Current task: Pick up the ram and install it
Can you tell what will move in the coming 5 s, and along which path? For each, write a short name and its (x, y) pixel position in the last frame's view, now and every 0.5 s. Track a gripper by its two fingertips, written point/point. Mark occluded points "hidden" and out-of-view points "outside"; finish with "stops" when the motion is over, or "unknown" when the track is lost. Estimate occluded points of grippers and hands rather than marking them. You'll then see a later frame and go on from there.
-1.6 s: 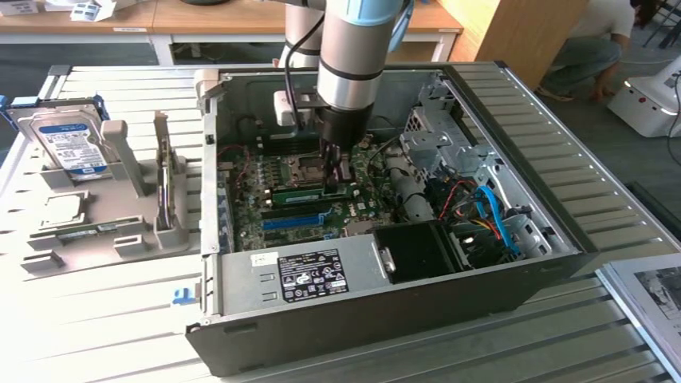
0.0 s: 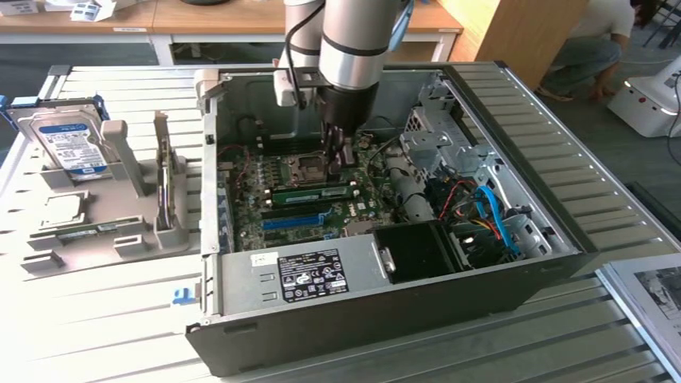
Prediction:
black robot gripper: (333, 183)/(332, 180) (334, 178)/(333, 174) (334, 173)/(333, 169) (335, 169)/(334, 165) (335, 163)/(334, 160) (336, 159)/(335, 155) (337, 153)/(336, 150) (338, 148)/(337, 145) (339, 144)/(338, 141) (339, 140)/(338, 137) (339, 137)/(338, 134)

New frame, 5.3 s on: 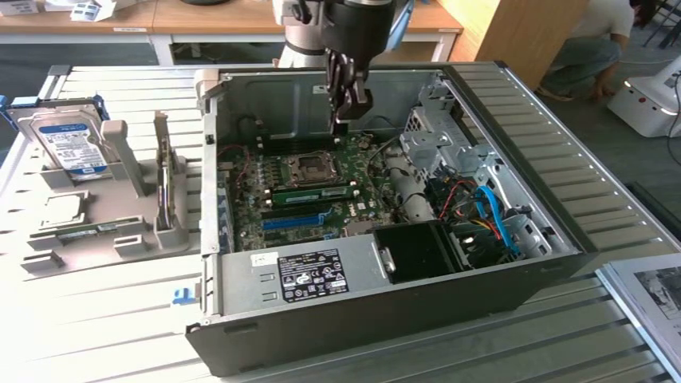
black robot gripper: (339, 135)/(338, 132) (340, 133)/(339, 130) (340, 132)/(339, 129) (340, 132)/(339, 129) (340, 131)/(339, 129) (340, 131)/(339, 129) (340, 131)/(339, 129) (341, 131)/(340, 129) (342, 131)/(341, 128) (348, 130)/(347, 127) (355, 130)/(354, 127)

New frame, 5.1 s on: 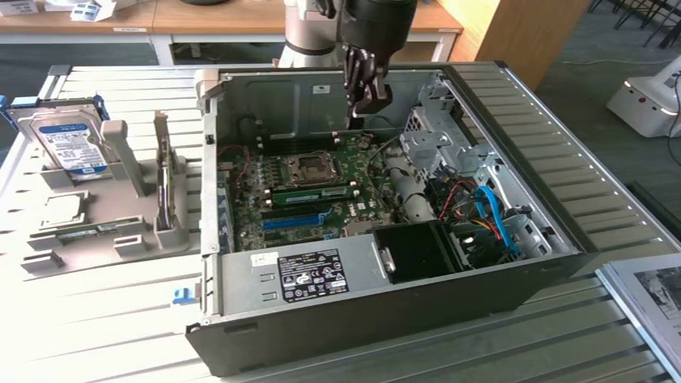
black robot gripper: (356, 130)/(355, 127) (362, 129)/(361, 126) (365, 129)/(364, 126) (367, 129)/(366, 126) (366, 130)/(365, 127) (366, 132)/(365, 129) (365, 136)/(364, 133) (364, 139)/(363, 136) (363, 144)/(362, 141) (363, 149)/(362, 146) (362, 152)/(361, 149)

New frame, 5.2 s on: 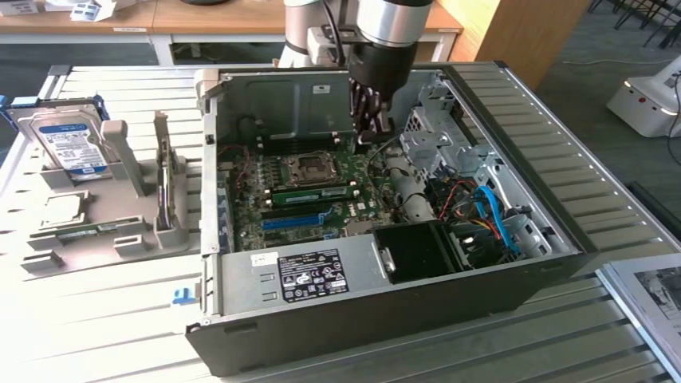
black robot gripper: (362, 153)/(361, 150) (361, 156)/(360, 153) (360, 159)/(359, 155) (360, 161)/(359, 158) (359, 164)/(358, 160) (359, 166)/(358, 163) (359, 168)/(358, 165) (358, 170)/(357, 167) (358, 173)/(356, 170) stops

